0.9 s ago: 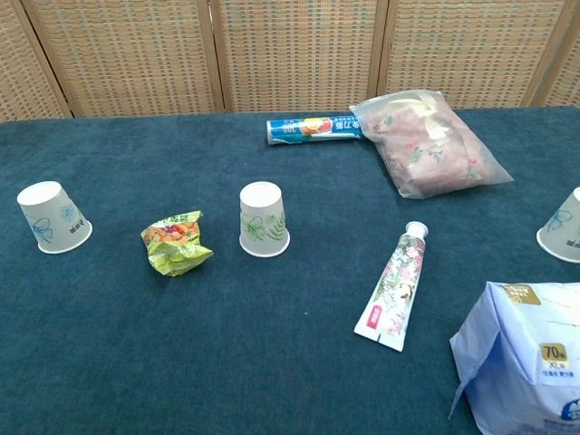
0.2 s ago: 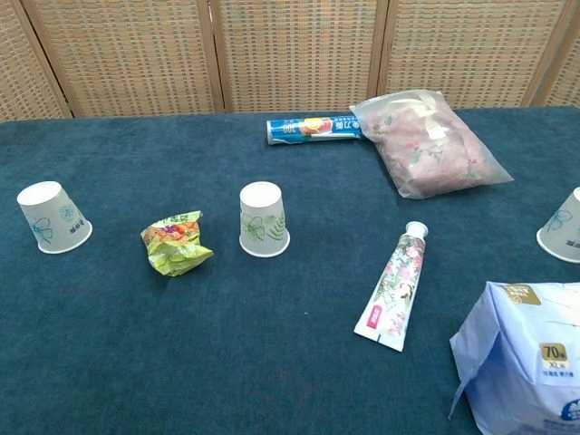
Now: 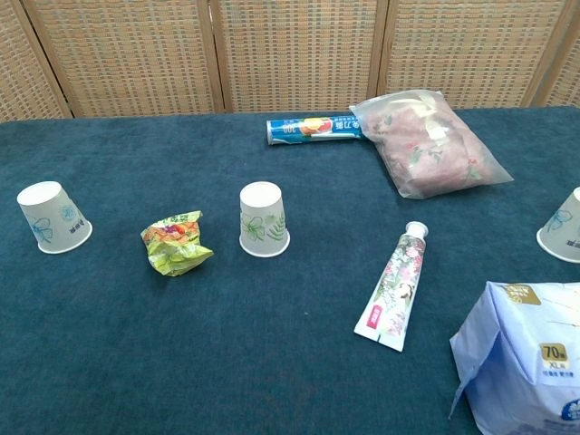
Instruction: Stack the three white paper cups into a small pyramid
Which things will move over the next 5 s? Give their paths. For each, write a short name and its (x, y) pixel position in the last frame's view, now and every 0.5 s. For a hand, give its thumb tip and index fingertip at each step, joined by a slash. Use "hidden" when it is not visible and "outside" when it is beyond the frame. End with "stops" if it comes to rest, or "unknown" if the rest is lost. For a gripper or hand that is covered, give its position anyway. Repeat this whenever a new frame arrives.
white paper cup with blue flowers: (571, 226) (571, 226) (523, 192) (396, 194) (314, 204) (311, 220) stops
right robot hand: outside (578, 237)/(571, 199) (542, 205)/(517, 163) (413, 204)/(387, 163) (330, 212)/(303, 173) (326, 225)/(293, 179) (371, 206)/(315, 127) (529, 160)/(470, 48) outside outside outside
left robot hand: outside outside outside outside outside outside outside outside outside (15, 231)/(53, 167) (40, 224)/(57, 184)

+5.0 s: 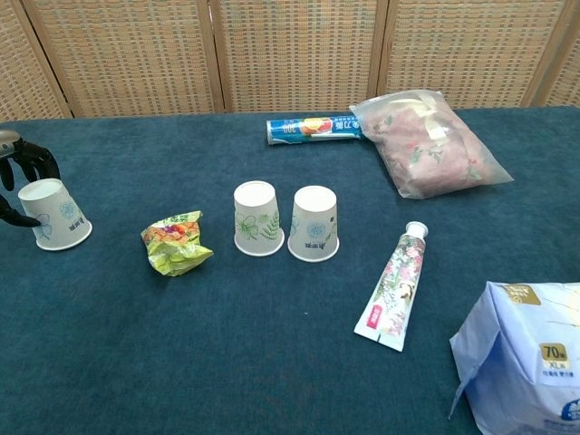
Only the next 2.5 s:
white paper cup with blue flowers: (54, 215) (67, 180) (193, 136) (279, 148) (281, 162) (285, 169)
left robot hand: (40, 224)/(57, 184) (52, 190)/(67, 147) (177, 146)/(197, 99) (264, 157)/(285, 108) (266, 170)/(288, 123) (267, 179)/(298, 126)

